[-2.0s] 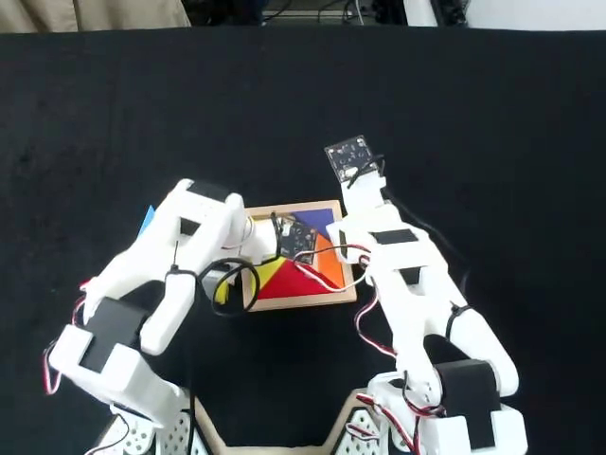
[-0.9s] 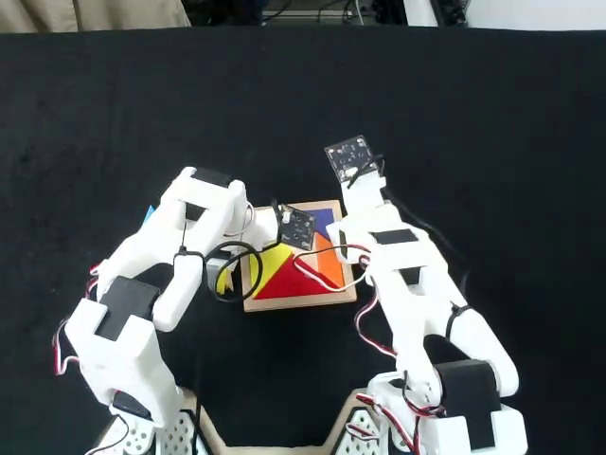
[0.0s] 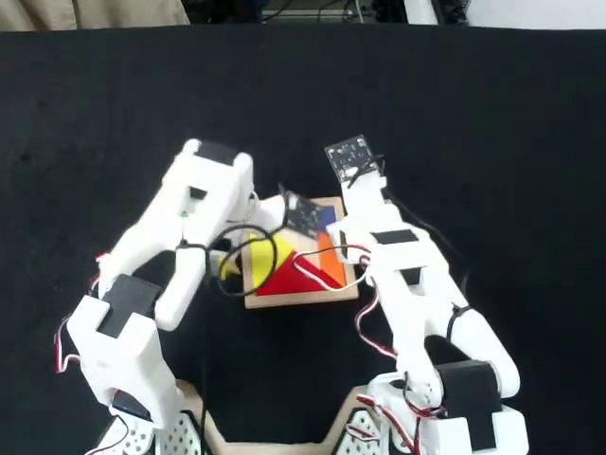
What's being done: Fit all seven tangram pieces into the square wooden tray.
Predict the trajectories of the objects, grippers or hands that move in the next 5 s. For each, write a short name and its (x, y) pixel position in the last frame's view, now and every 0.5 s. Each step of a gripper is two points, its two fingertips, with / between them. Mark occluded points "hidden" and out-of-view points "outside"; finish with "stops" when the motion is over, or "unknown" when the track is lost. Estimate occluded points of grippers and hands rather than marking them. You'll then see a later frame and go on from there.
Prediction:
left gripper: (214, 267)/(224, 277) (244, 254)/(255, 263) (298, 245)/(311, 249) (298, 241)/(310, 244) (297, 238)/(309, 239) (296, 235)/(309, 235) (286, 216)/(302, 215) (284, 217)/(309, 210) (281, 217)/(303, 211) (278, 218)/(297, 213) (277, 218)/(294, 215)
right gripper: (356, 239)/(367, 236) (365, 235)/(377, 232) (434, 226)/(445, 227) (435, 226)/(446, 227) (436, 226)/(448, 227) (437, 226)/(449, 227) (436, 225)/(447, 227) (431, 225)/(442, 227) stops

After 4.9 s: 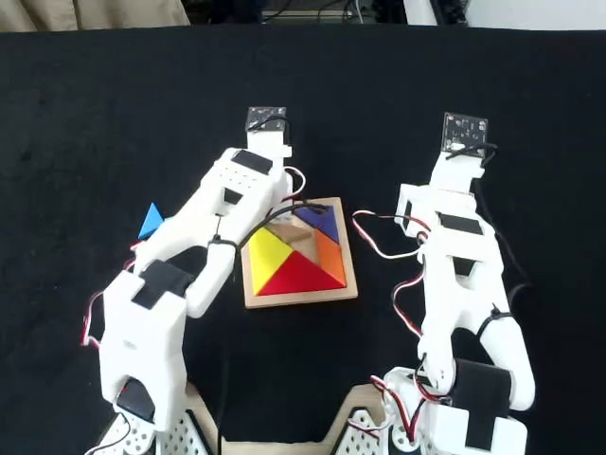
square wooden tray: (299, 252) (299, 251) (299, 251) (298, 250) (298, 250) (298, 250) (297, 253) (293, 266) stops
large red triangle: (297, 278) (297, 277) (297, 276) (296, 276) (296, 276) (296, 276) (295, 279) (292, 292) stops
orange parallelogram: (330, 258) (330, 258) (330, 258) (330, 258) (330, 258) (330, 258) (330, 262) (328, 278) stops
purple triangle: (322, 219) (323, 219) (323, 219) (324, 219) (324, 219) (324, 219) (324, 223) (325, 237) stops
small tan triangle: (296, 234) (301, 239) (306, 244) (310, 248) (310, 248) (310, 248) (309, 252) (308, 265) stops
left gripper: (276, 218)/(293, 214) (285, 219)/(301, 217) (294, 221)/(310, 220) (286, 222)/(301, 222) (208, 225)/(222, 221) (131, 227)/(143, 221) (130, 226)/(142, 219) (134, 228)/(149, 224) (155, 234)/(177, 246) (165, 222)/(187, 251) (174, 215)/(192, 252)
right gripper: (431, 225)/(442, 227) (431, 225)/(442, 227) (431, 225)/(442, 227) (422, 221)/(434, 222) (381, 202)/(392, 202) (339, 184)/(350, 182) (324, 199)/(335, 197) (330, 216)/(341, 213) (373, 218)/(385, 217) stops

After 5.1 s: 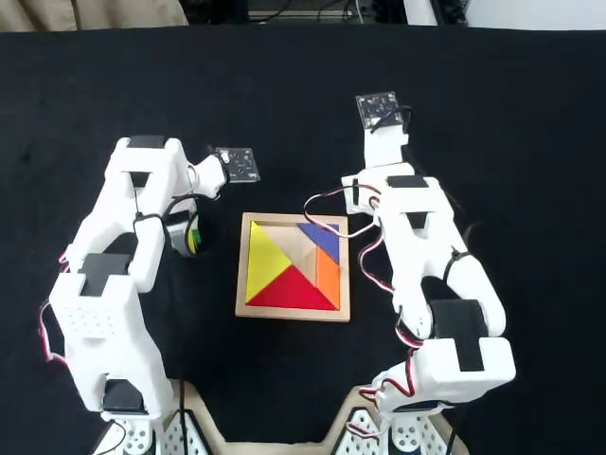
green square: (184, 230) (183, 232) (224, 232) (259, 238) hidden hidden hidden (294, 244) stops
left gripper: (176, 215)/(192, 252) (176, 218)/(190, 252) (210, 220)/(243, 240) (259, 233)/(292, 247) (279, 235)/(310, 253) (280, 236)/(313, 254) (280, 235)/(317, 254) (267, 229)/(304, 240) (213, 224)/(253, 226) (138, 222)/(184, 220) (136, 229)/(179, 232)
right gripper: (375, 217)/(386, 216) (375, 217)/(386, 216) (378, 217)/(389, 216) (394, 215)/(405, 215) stops

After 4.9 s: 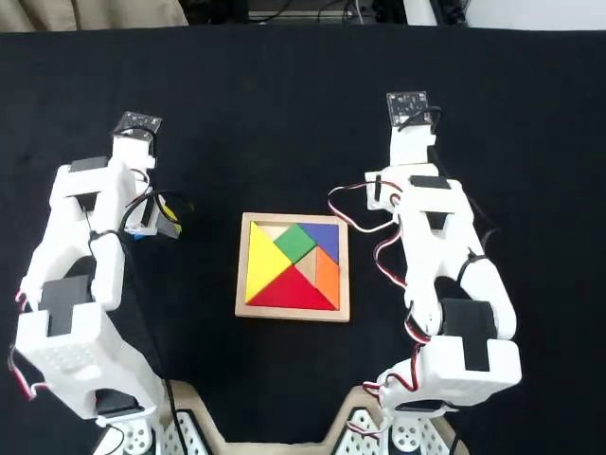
left gripper: (135, 230)/(179, 233) (138, 225)/(180, 227) (138, 224)/(169, 230) (140, 222)/(169, 230) (176, 218)/(202, 228) (140, 222)/(168, 232) (142, 223)/(172, 236) (145, 224)/(176, 240) (145, 225)/(179, 243) (145, 224)/(177, 240) (145, 223)/(170, 236)

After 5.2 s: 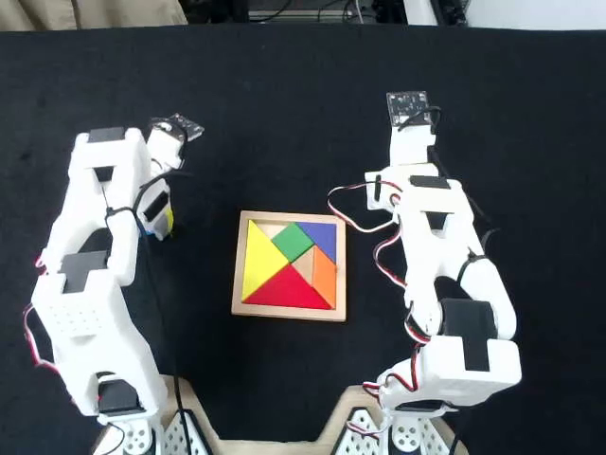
small blue triangle: (151, 225) hidden hidden (272, 234) (272, 234) (272, 234) (274, 237) (276, 239) (276, 239) (276, 239) hidden
left gripper: (144, 223)/(166, 236) (180, 215)/(203, 224) (262, 226)/(276, 244) (261, 225)/(271, 246) (247, 219)/(258, 244) (120, 244)/(138, 256) (109, 286)/(125, 298) (98, 328)/(112, 340) (87, 289)/(102, 294) (135, 248)/(150, 244) (110, 250)/(124, 242)
right gripper: (397, 214)/(408, 214) (397, 214)/(408, 214) (450, 215)/(461, 219) (451, 214)/(462, 218) (451, 214)/(462, 218) (431, 215)/(442, 217) (453, 235)/(463, 239) (474, 255)/(483, 262) (434, 257)/(443, 260) (301, 256)/(312, 250) (274, 257)/(284, 250)

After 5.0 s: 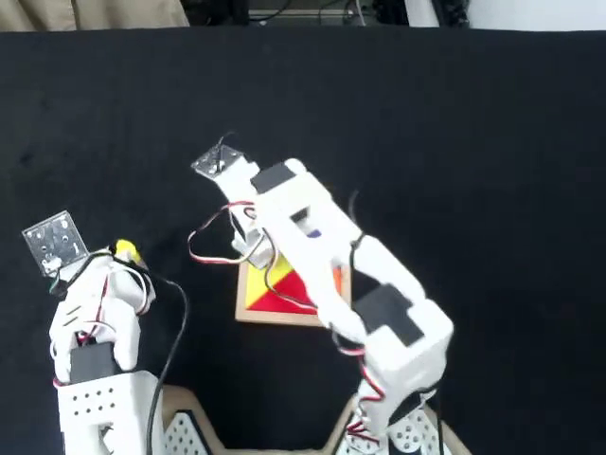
purple triangle: (327, 241) (327, 241) hidden hidden hidden (327, 241) (325, 240) (322, 239) (313, 236) stops
small blue triangle: hidden hidden (275, 233) (275, 233) (275, 233) (275, 233) (273, 233) (270, 233) (260, 234) stops
left gripper: (110, 250)/(124, 242) (111, 249)/(125, 241) (111, 249)/(125, 241) (111, 249)/(125, 241) (114, 248)/(128, 240) (134, 246)/(149, 241) (158, 245)/(174, 243) (159, 246)/(175, 244) (151, 231)/(168, 230) (132, 196)/(149, 194) (72, 143)/(92, 141)
right gripper: (274, 257)/(284, 250) (275, 246)/(285, 240) (289, 239)/(299, 233) (288, 231)/(298, 227) (295, 238)/(305, 233) (329, 238)/(339, 235) (361, 248)/(372, 245) (349, 246)/(361, 242) (353, 224)/(367, 219) (386, 180)/(405, 173) (441, 186)/(456, 182)

